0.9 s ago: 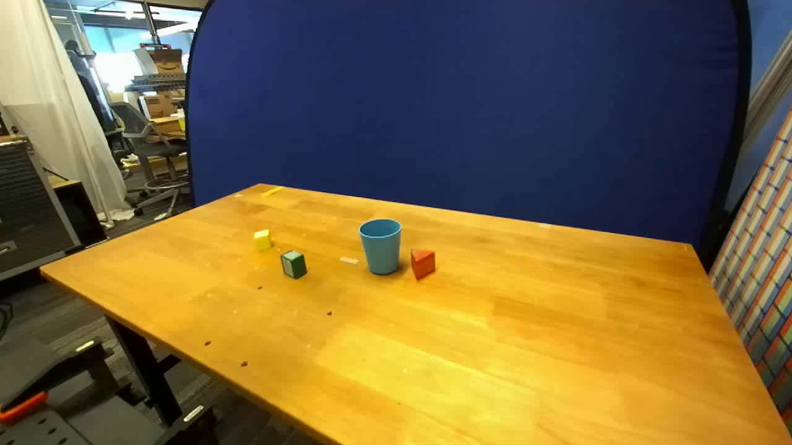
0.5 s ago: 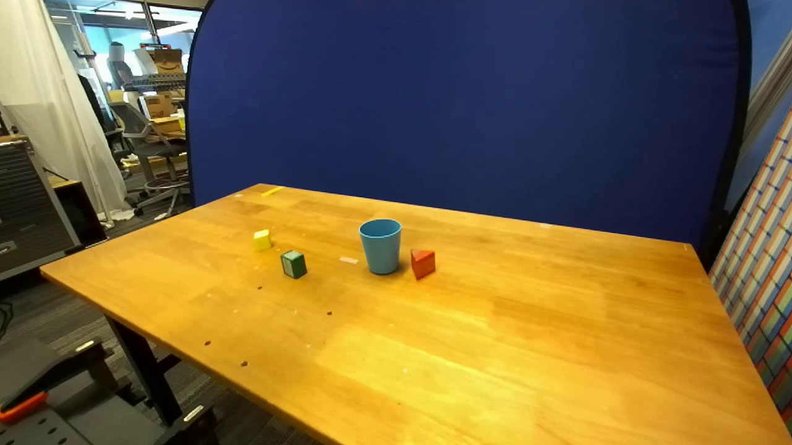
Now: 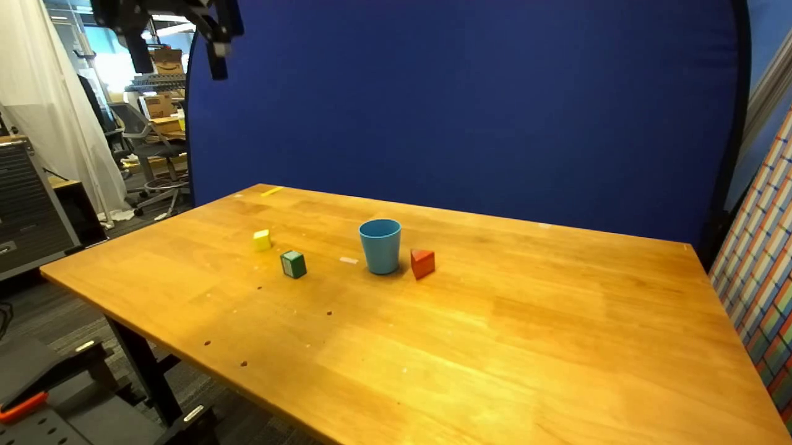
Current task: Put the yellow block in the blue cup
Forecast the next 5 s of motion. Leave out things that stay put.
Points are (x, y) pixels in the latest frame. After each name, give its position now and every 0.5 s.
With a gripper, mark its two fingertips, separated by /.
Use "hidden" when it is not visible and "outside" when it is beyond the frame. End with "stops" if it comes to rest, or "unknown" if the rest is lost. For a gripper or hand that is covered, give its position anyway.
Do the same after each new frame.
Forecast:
yellow block: (262, 240) (262, 240) (262, 240) (262, 240) (262, 240) (262, 240) (262, 240) (284, 231) (319, 216) (354, 201) hidden
gripper: (220, 77)/(150, 73) (221, 172)/(163, 158) (265, 203)/(218, 197) (294, 218)/(252, 218) (286, 226)/(245, 227) (281, 240)/(240, 243) (277, 247)/(250, 250) (281, 241)/(266, 242) (342, 204)/(326, 204) (372, 204)/(357, 202) (375, 222)/(361, 218)

